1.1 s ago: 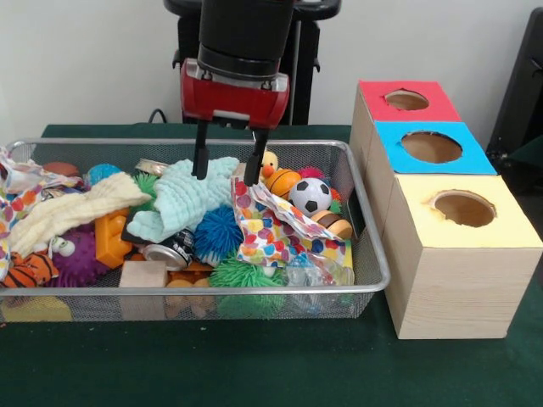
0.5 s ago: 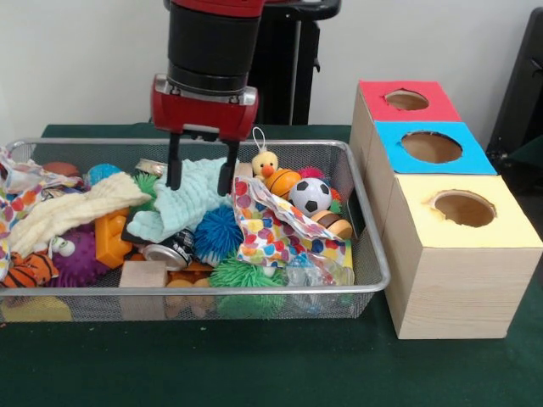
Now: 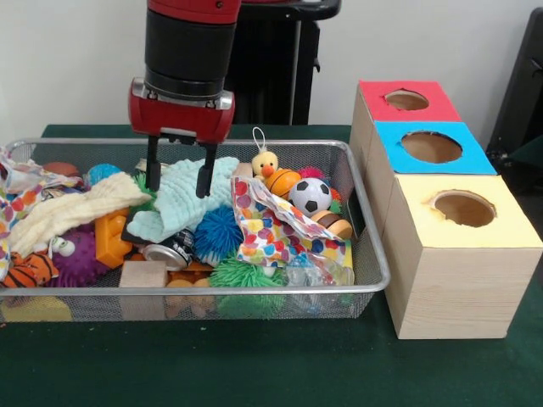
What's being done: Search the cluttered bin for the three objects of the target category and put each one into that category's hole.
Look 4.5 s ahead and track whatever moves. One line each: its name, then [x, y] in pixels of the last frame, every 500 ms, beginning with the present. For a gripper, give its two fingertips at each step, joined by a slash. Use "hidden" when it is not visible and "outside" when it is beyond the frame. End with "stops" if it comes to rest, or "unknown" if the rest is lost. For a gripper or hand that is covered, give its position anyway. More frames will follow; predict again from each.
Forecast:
colorful polka dot wrapper: [281, 231] [281, 231] [281, 231] [281, 231] [281, 231] [281, 231] [284, 233] [287, 238] [289, 241] [287, 237]
gripper: [191, 195]/[153, 191] [198, 203]/[161, 200] [195, 213]/[160, 212] [188, 222]/[153, 221] [184, 225]/[150, 225] [209, 229]/[175, 229] [251, 246]/[218, 248] [261, 265]/[229, 268] [260, 271]/[227, 274] [261, 256]/[227, 259]

